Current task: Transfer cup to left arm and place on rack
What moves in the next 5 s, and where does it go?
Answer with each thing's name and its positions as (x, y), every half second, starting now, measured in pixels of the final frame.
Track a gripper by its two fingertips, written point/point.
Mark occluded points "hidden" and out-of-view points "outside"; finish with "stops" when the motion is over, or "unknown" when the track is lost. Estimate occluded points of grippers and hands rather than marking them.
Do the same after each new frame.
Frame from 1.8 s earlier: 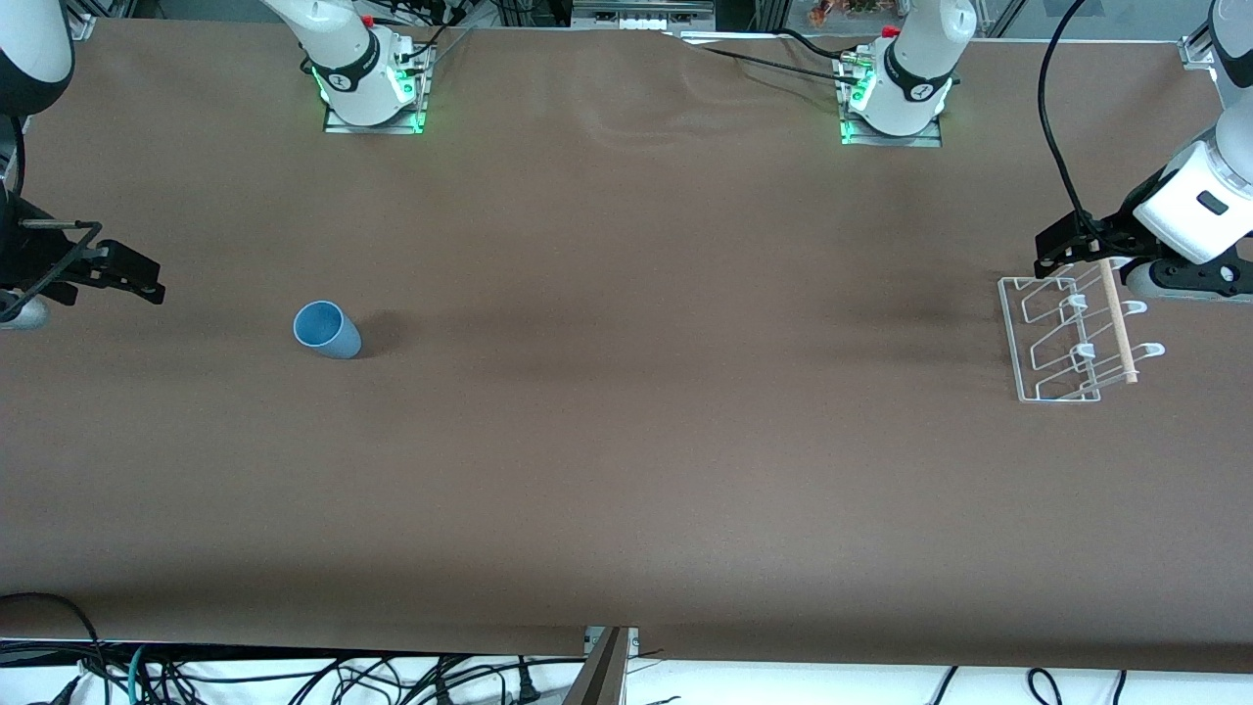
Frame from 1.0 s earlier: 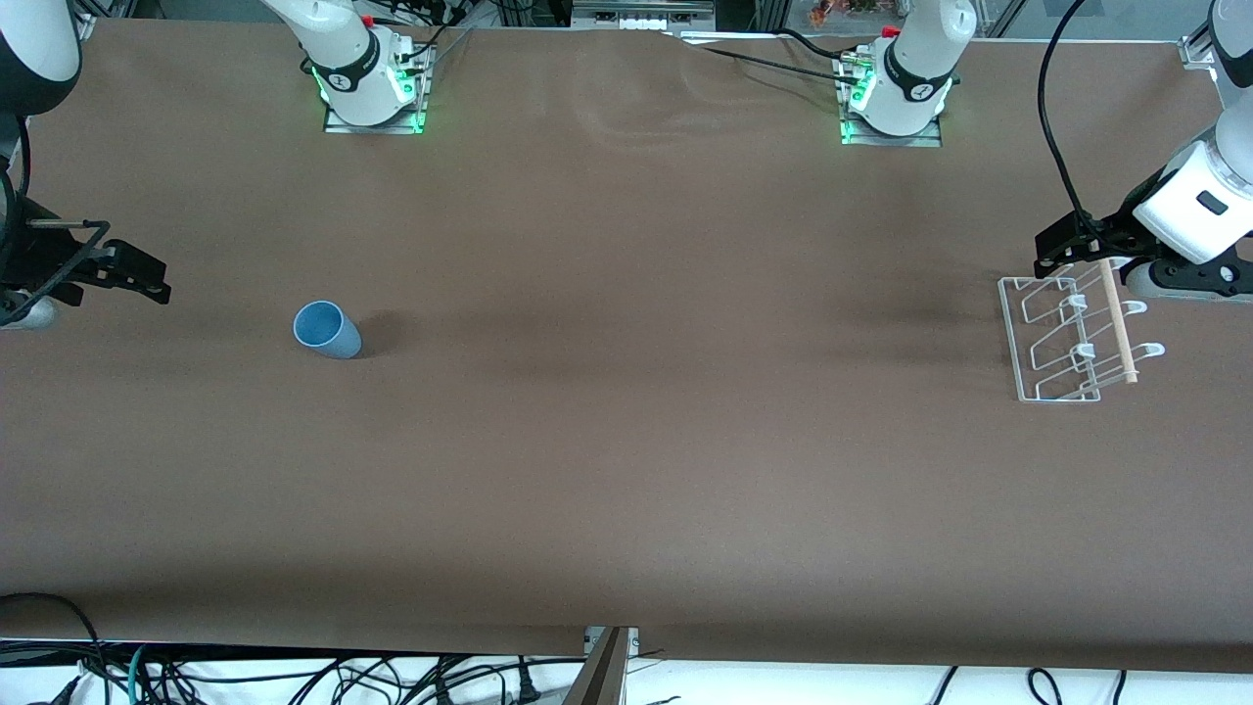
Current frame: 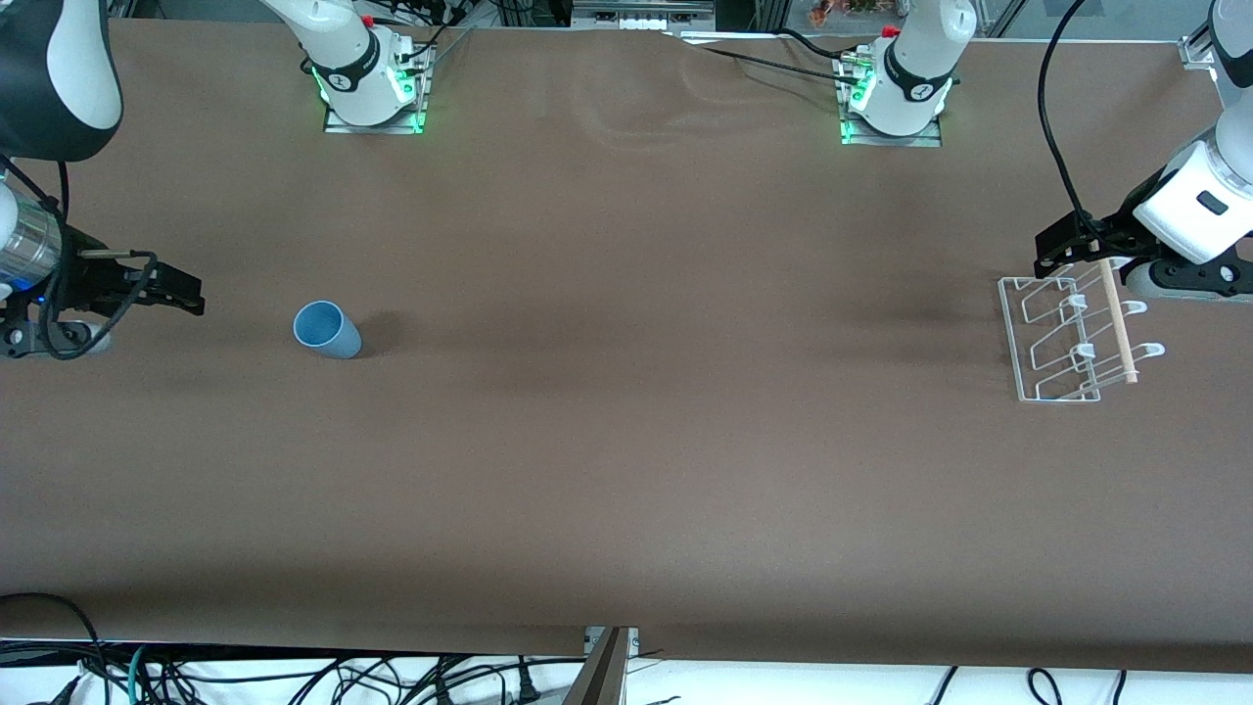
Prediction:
blue cup: (327, 329) (327, 329) (327, 329) (327, 329) (327, 329) (327, 329) (327, 329) (324, 327) (320, 326) (317, 325) (371, 316)
robot's right gripper: (123, 311)/(198, 308) (141, 313)/(215, 309) (188, 318)/(254, 314) (215, 318)/(274, 316) (237, 317)/(292, 316) (252, 323)/(305, 322) (262, 329)/(310, 328) (282, 329)/(300, 329) (291, 326)/(295, 326) (287, 324)/(291, 325) (327, 323)/(331, 323)

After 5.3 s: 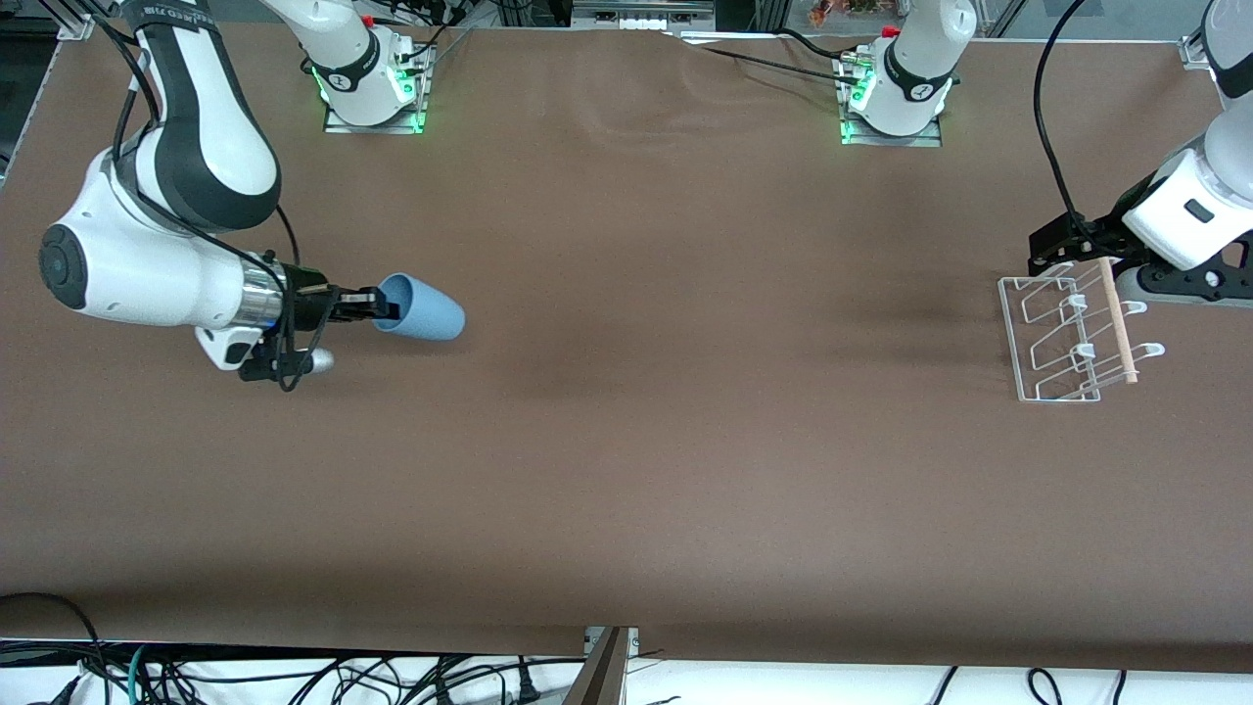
blue cup: (419, 307) (492, 298) (581, 296) (631, 285) (678, 273) (725, 262) (733, 259) (739, 257) (743, 253) (752, 252) (785, 256)
robot's left gripper: (1034, 268)/(1111, 274) (945, 249)/(1002, 278) (852, 211)/(883, 269) (768, 205)/(779, 276) (748, 236)/(748, 307) (739, 235)/(733, 303) (739, 238)/(733, 292) (744, 239)/(739, 289) (747, 235)/(742, 286) (758, 232)/(753, 284) (778, 228)/(773, 280)
robot's right gripper: (388, 313)/(393, 313) (464, 305)/(468, 304) (552, 303)/(556, 302) (638, 284)/(642, 283) (686, 265)/(690, 263) (696, 269)/(700, 268) (704, 267)/(708, 266) (711, 266)/(715, 265) (695, 270)/(728, 261) (680, 274)/(726, 261) (624, 273)/(668, 261)

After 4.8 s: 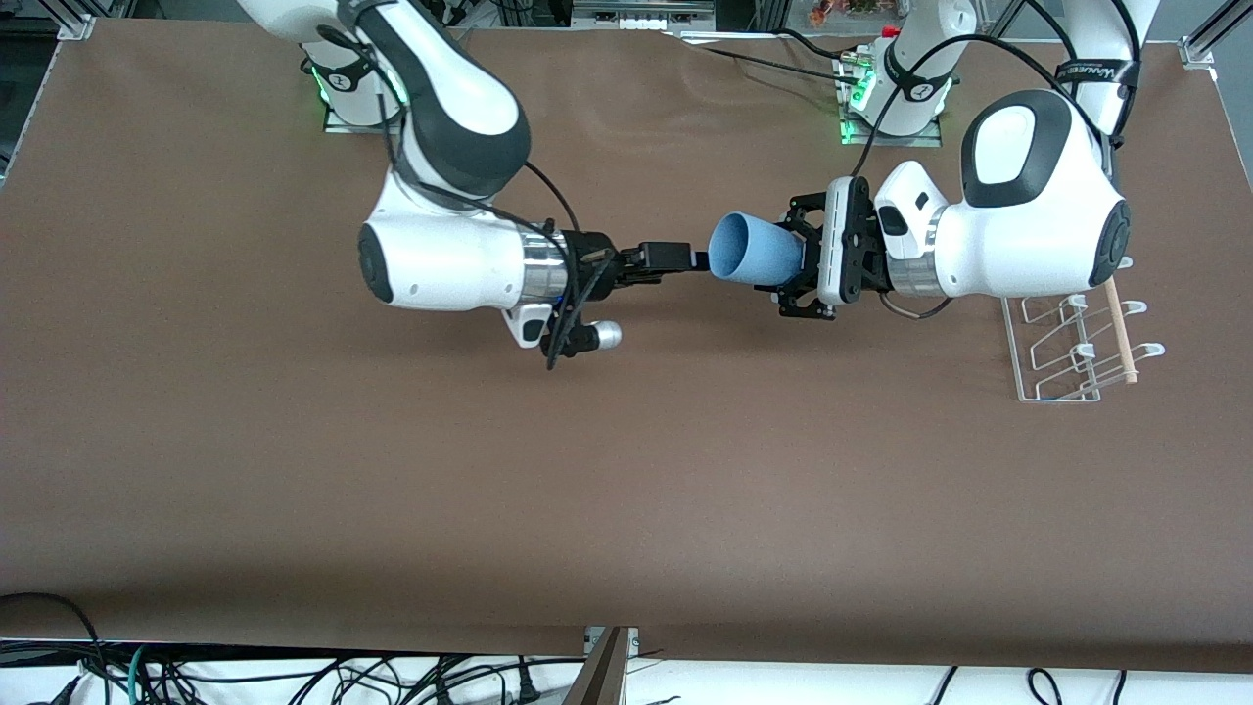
blue cup: (756, 251) (815, 262) (875, 274) (930, 286) hidden hidden hidden (1103, 294) (1097, 298) (1090, 303) hidden
robot's left gripper: (764, 231)/(759, 283) (808, 234)/(806, 285) (881, 244)/(885, 292) (974, 247)/(988, 291) (1060, 233)/(1081, 277) (1095, 244)/(1116, 287) (1108, 247)/(1132, 289) (1119, 257)/(1143, 297) (1114, 263)/(1137, 303) (1105, 270)/(1128, 308) (1098, 265)/(1128, 317)
robot's right gripper: (661, 275)/(706, 263) (581, 272)/(625, 261) (508, 289)/(558, 277) (418, 303)/(477, 294) (328, 306)/(396, 300) (235, 301)/(312, 301) (179, 264)/(257, 270) (167, 257)/(246, 259) (154, 246)/(233, 248) (143, 238)/(222, 240) (141, 234)/(221, 234)

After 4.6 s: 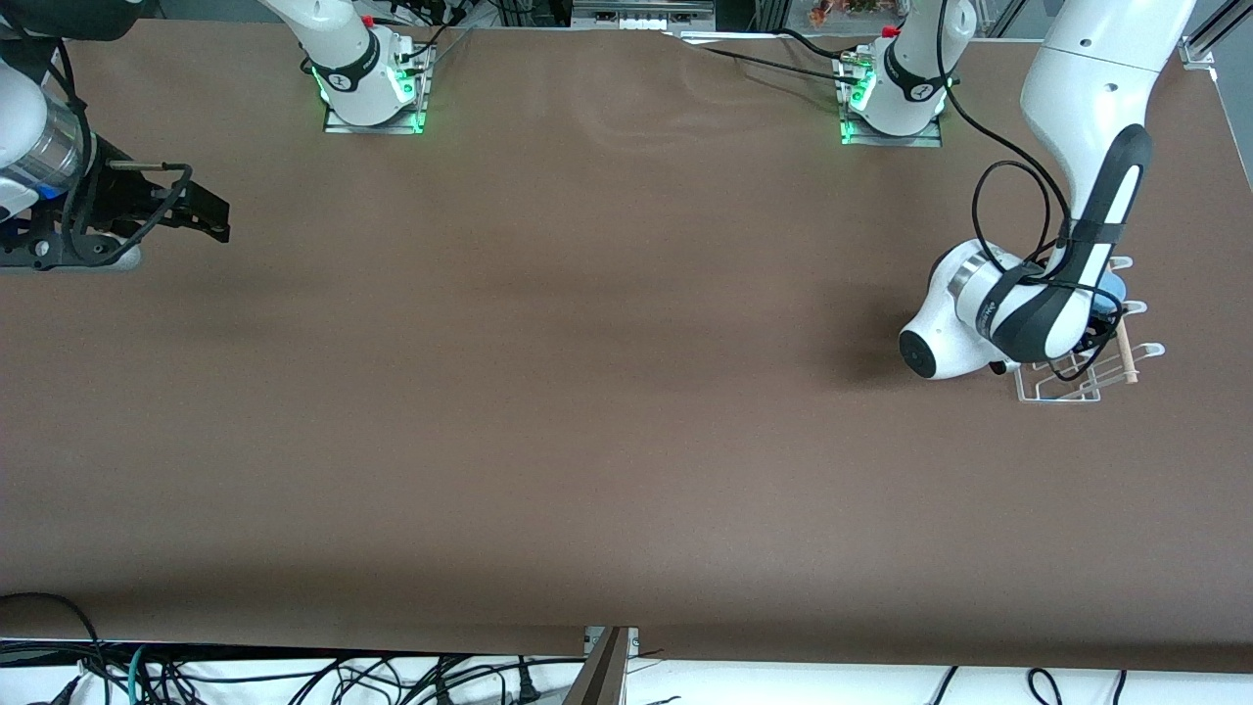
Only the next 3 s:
blue cup: (1089, 304) hidden hidden hidden hidden hidden (1053, 319)
robot's left gripper: (1104, 269)/(1127, 310) (1098, 265)/(1128, 317) (1088, 259)/(1128, 307) (1010, 270)/(1068, 304) (962, 284)/(1032, 300) (989, 260)/(1072, 272) (1004, 243)/(1079, 250)

